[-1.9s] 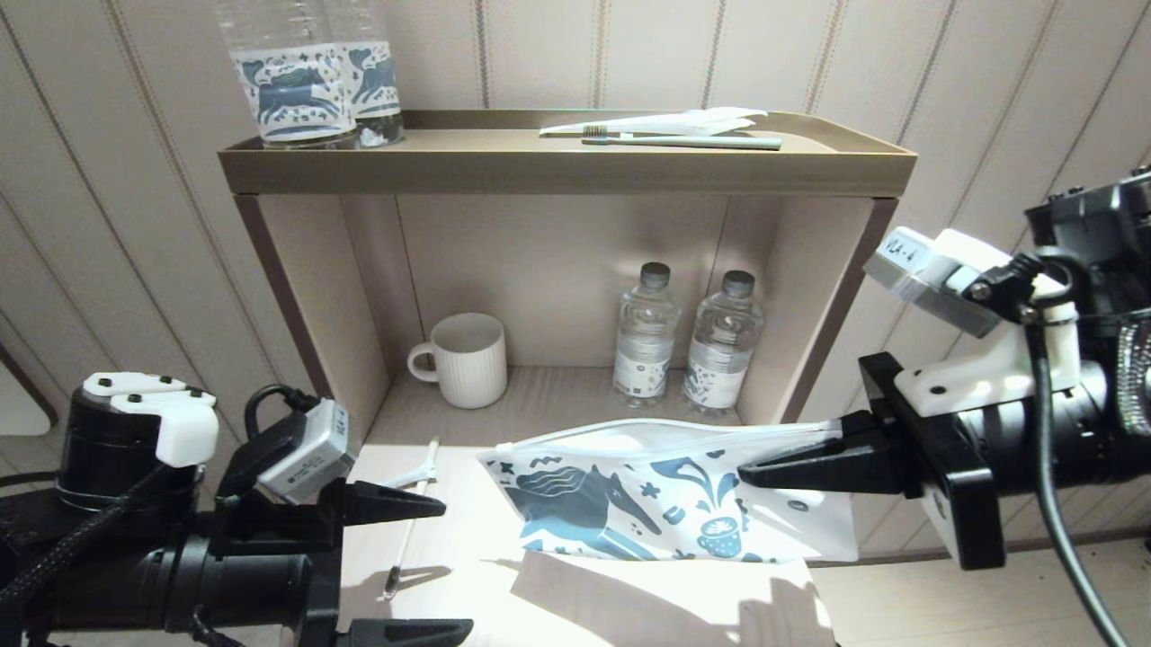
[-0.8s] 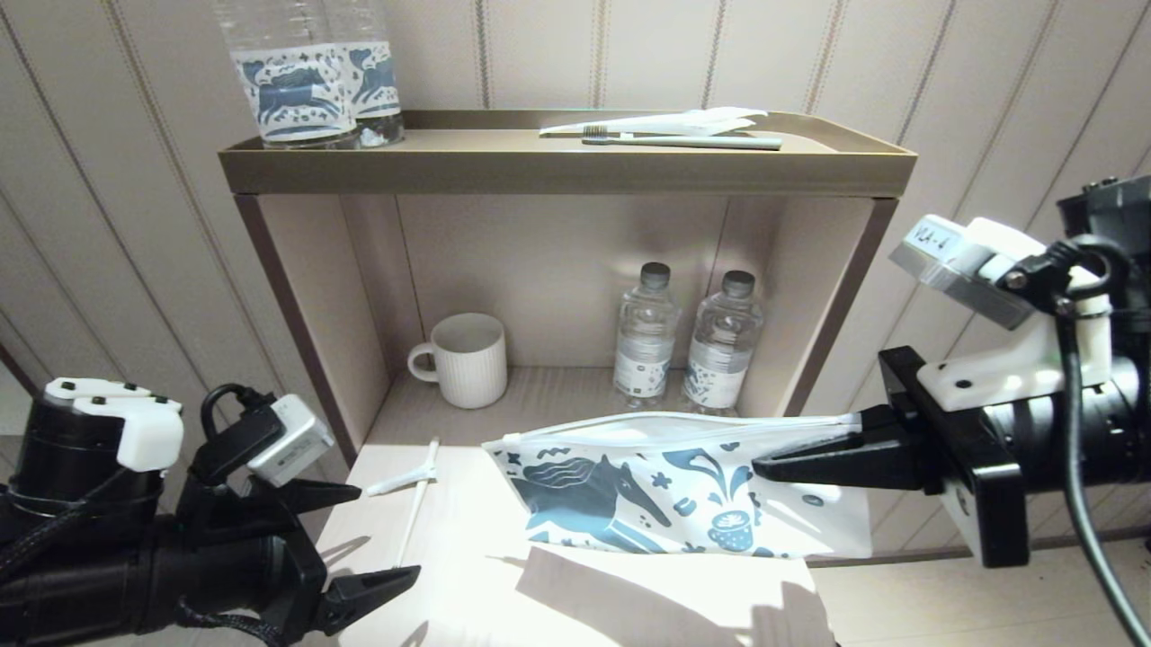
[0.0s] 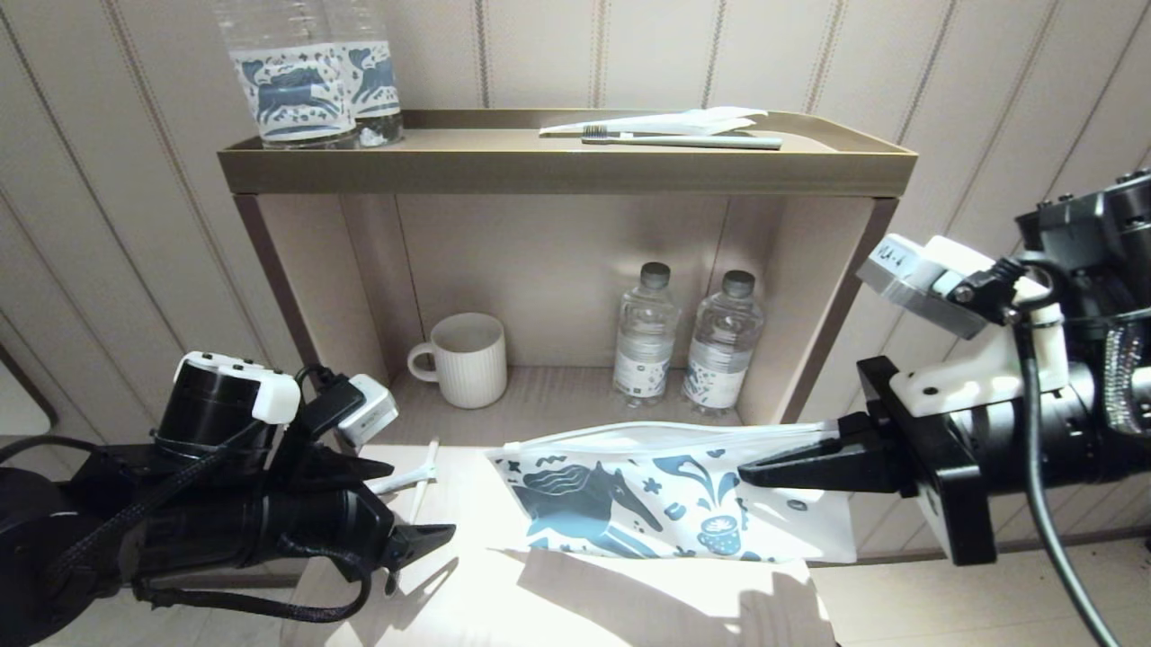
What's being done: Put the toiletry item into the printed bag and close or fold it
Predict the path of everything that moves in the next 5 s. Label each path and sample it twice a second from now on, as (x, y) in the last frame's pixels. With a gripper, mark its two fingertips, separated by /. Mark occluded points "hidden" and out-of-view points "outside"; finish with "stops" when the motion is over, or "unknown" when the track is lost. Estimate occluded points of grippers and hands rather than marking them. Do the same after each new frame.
white toothbrush: (412, 518) (412, 518) (412, 518) (412, 511) (417, 485) (432, 442) (446, 400) (464, 382) (481, 444) (492, 479) (515, 492)
small white toothpaste tube: (401, 480) (401, 480) (401, 480) (407, 481) (420, 465) (433, 423) (445, 382) (463, 364) (482, 427) (490, 465) (512, 479)
robot's left gripper: (395, 478)/(459, 539) (390, 452)/(446, 508) (394, 462)/(445, 515) (426, 488)/(436, 499) (445, 492)/(446, 494) (471, 441)/(473, 442) (480, 384)/(482, 385) (497, 360)/(498, 362) (504, 456)/(505, 459) (518, 488)/(518, 491) (541, 523)/(542, 527)
robot's right gripper: (742, 477)/(741, 473) (742, 479)/(741, 474) (735, 476)/(735, 472) (735, 475)/(735, 471) (735, 474)/(735, 470) (741, 486)/(741, 482) (742, 494)/(742, 490) (723, 484)/(724, 479) (720, 506)/(721, 501) (720, 518)/(720, 513) (720, 518)/(720, 513)

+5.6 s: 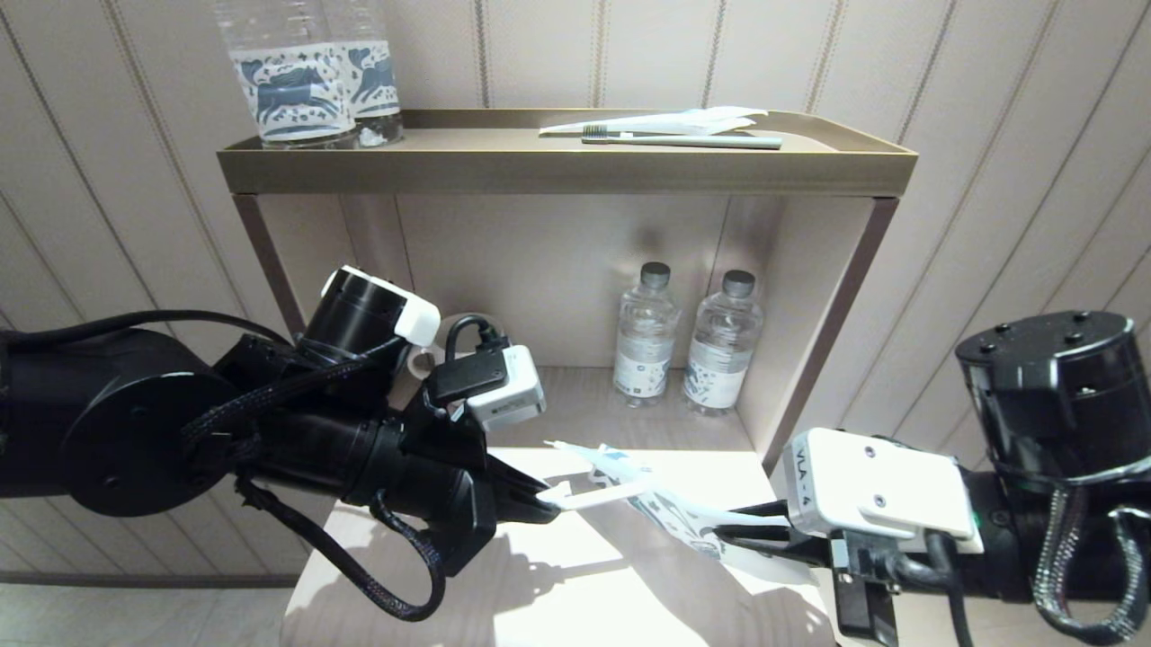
blue and white printed zip bag: (683, 512) (683, 514) (683, 516) (683, 518) (683, 519) (682, 520) (680, 523) (680, 529) (675, 536) (639, 539) (618, 539)
white toothbrush: (543, 509) (535, 509) (527, 510) (517, 513) (505, 522) (499, 528) (511, 528) (532, 526) (549, 528) (546, 549) (554, 562)
small white toothpaste tube: (538, 496) (530, 497) (522, 497) (512, 501) (501, 510) (496, 516) (507, 515) (528, 514) (546, 515) (541, 536) (545, 550)
robot's left gripper: (561, 515)/(562, 518) (554, 495)/(554, 498) (548, 506)/(549, 510) (544, 516)/(545, 520) (535, 519)/(536, 522) (520, 539)/(521, 543) (534, 529)/(535, 533) (553, 523)/(554, 527) (578, 532)/(579, 536) (566, 557)/(567, 561) (575, 572)/(576, 576)
robot's right gripper: (715, 536)/(715, 531) (725, 552)/(725, 546) (726, 553)/(726, 548) (726, 557)/(725, 551) (725, 558)/(725, 553) (724, 560)/(724, 554) (718, 564)/(718, 559) (715, 574)/(714, 568) (709, 574)/(708, 568) (691, 581)/(690, 575) (646, 558)/(646, 553)

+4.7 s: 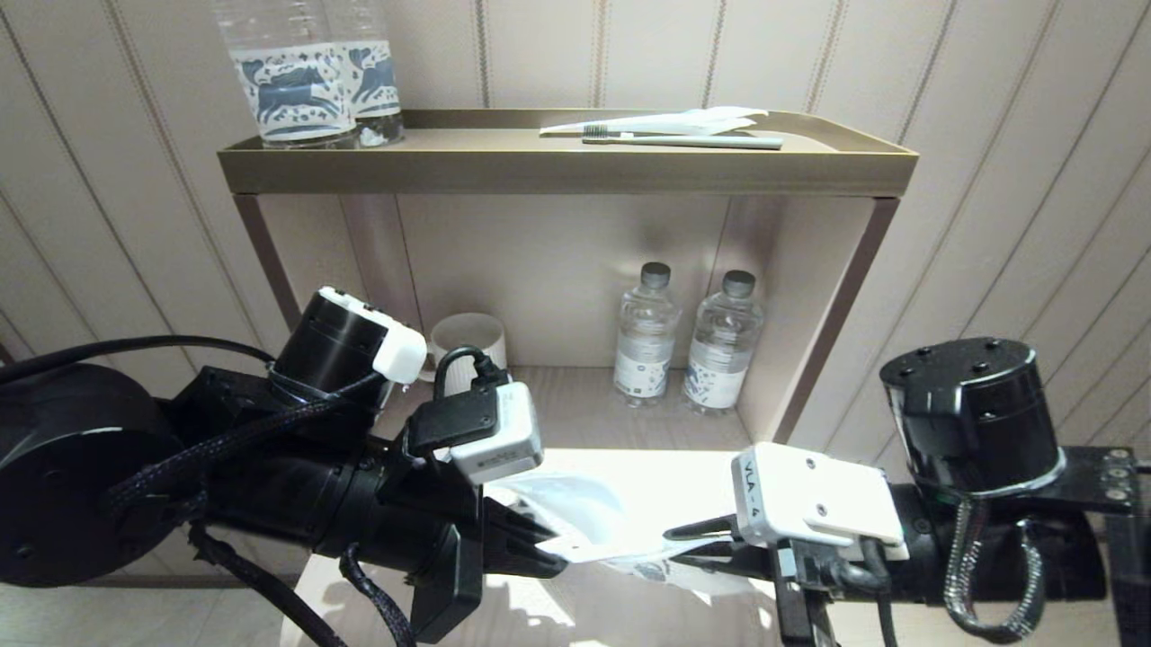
blue and white printed zip bag: (621, 534) (615, 544) (614, 540) (612, 534) (611, 519) (611, 495) (611, 471) (611, 469) (627, 480) (637, 491) (644, 500)
white toothbrush: (547, 559) (560, 564) (540, 536) (518, 506) (505, 483) (500, 465) (495, 446) (498, 450) (475, 479) (492, 500) (510, 516)
small white toothpaste tube: (540, 545) (550, 555) (535, 524) (518, 490) (505, 465) (494, 448) (483, 430) (484, 433) (463, 469) (484, 489) (505, 503)
robot's left gripper: (569, 567)/(569, 571) (578, 574)/(579, 578) (594, 546)/(595, 550) (564, 554)/(565, 558) (530, 447)/(531, 450) (520, 444)/(521, 447) (515, 446)/(515, 449) (514, 450)/(514, 453) (488, 483)/(488, 486) (494, 517)/(495, 521) (530, 529)/(530, 533)
robot's right gripper: (661, 555)/(661, 550) (645, 572)/(645, 566) (649, 600)/(649, 595) (652, 589)/(652, 584) (637, 553)/(638, 548) (633, 506)/(634, 502) (639, 488)/(639, 483) (649, 476)/(650, 471) (668, 504)/(668, 500) (682, 519)/(682, 514) (682, 548)/(682, 543)

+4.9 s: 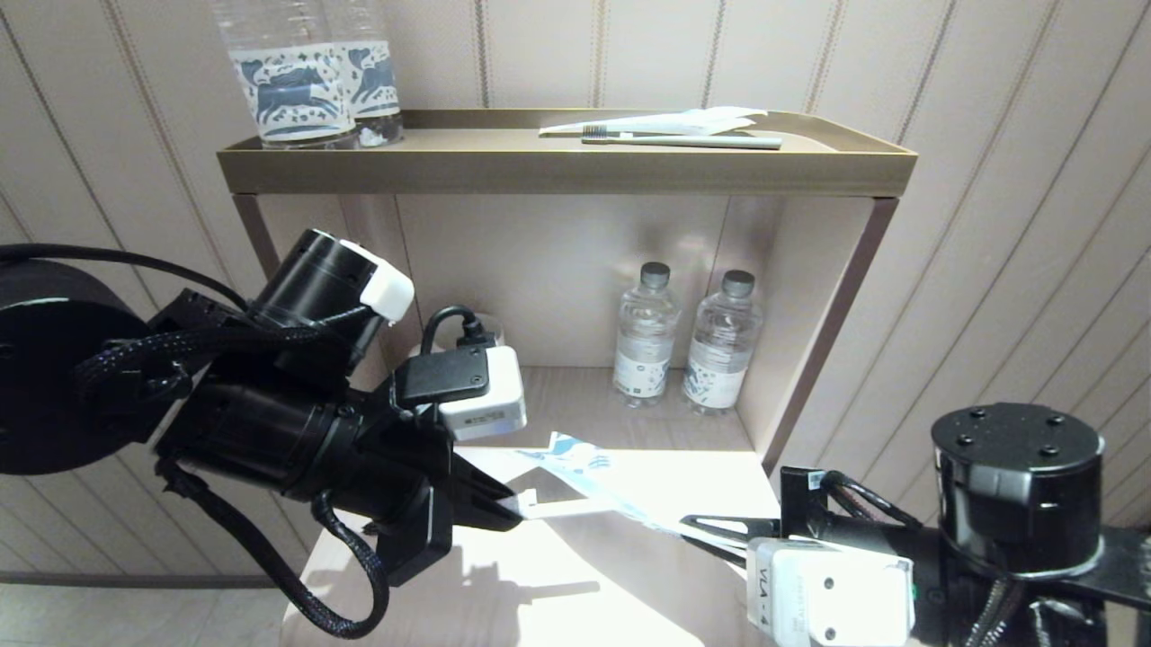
robot's right gripper: (681, 536)/(681, 531) (689, 559)/(689, 554) (683, 535)/(683, 530) (683, 540)/(684, 535) (684, 542)/(685, 537) (687, 547)/(688, 542) stops

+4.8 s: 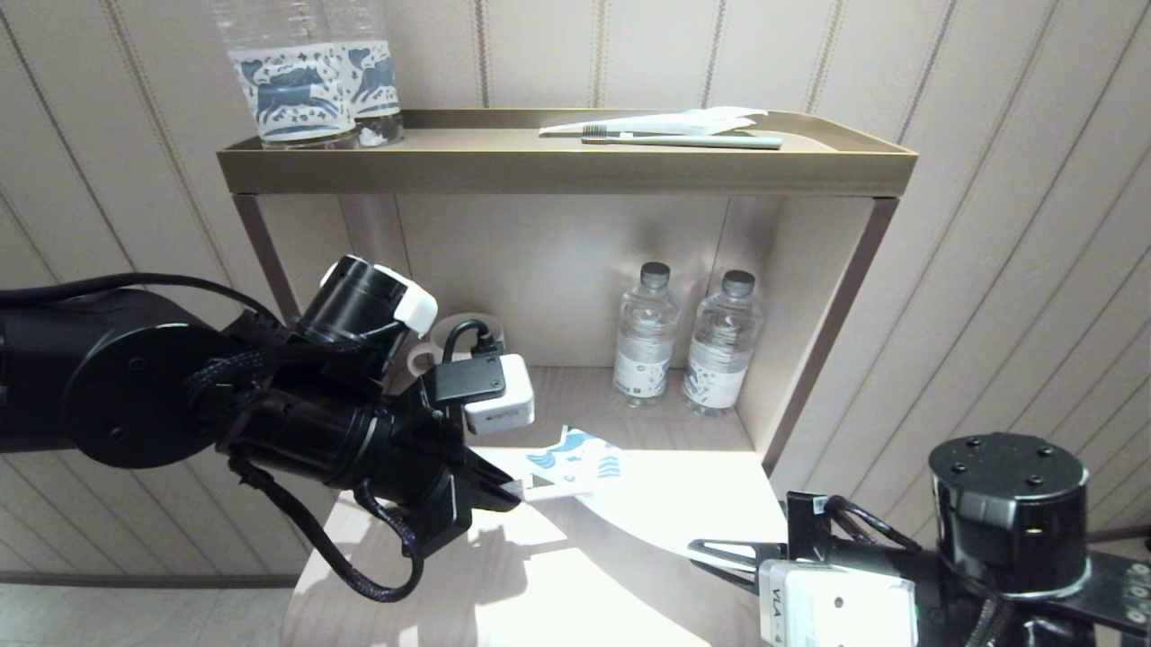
robot's left gripper: (521, 502)/(521, 505) (514, 486)/(515, 489) (519, 517)/(520, 521) (529, 522)/(529, 526) stops
robot's right gripper: (689, 559)/(689, 554) (694, 536)/(694, 531) (695, 533)/(696, 528) (698, 539)/(698, 534) stops

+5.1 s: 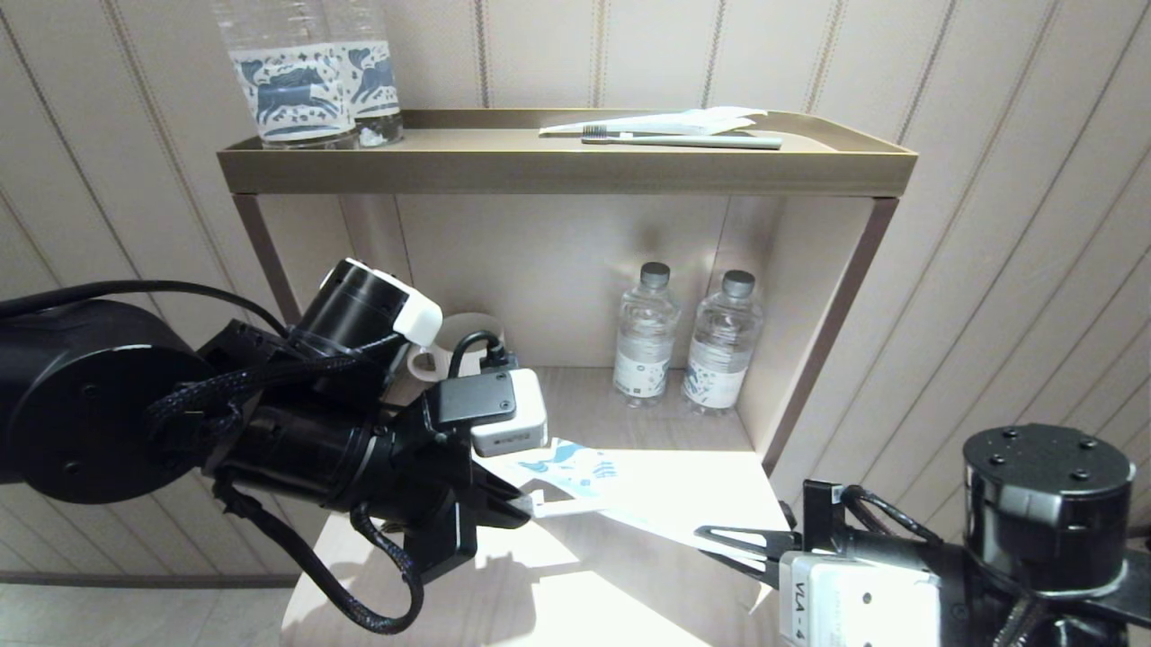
blue and white printed zip bag: (649, 509) (641, 517) (626, 528) (616, 535) (616, 531) (615, 535) (615, 536) (617, 546) (616, 536) (612, 525) (607, 513)
white toothbrush: (518, 512) (525, 509) (523, 530) (539, 560) (559, 561) (560, 536) (540, 530) (541, 566) (561, 557) (571, 539) (571, 517)
small white toothpaste tube: (513, 501) (521, 498) (520, 518) (533, 548) (555, 549) (556, 524) (534, 521) (536, 555) (557, 546) (566, 529) (564, 510)
robot's left gripper: (531, 517)/(531, 521) (538, 514)/(539, 517) (539, 536)/(539, 540) (554, 568)/(554, 573) (579, 572)/(580, 576) (577, 539)/(577, 543) (549, 539)/(549, 543) (547, 576)/(547, 580) (580, 562)/(580, 566) (581, 534)/(581, 538) (576, 517)/(576, 521)
robot's right gripper: (695, 545)/(695, 540) (687, 555)/(687, 550) (678, 564)/(678, 559) (666, 574)/(667, 569) (662, 554)/(662, 549) (663, 557)/(664, 552) (663, 561)/(663, 555) (664, 580)/(664, 574) (666, 550)/(667, 545) (662, 529)/(662, 524) (639, 504)/(640, 499)

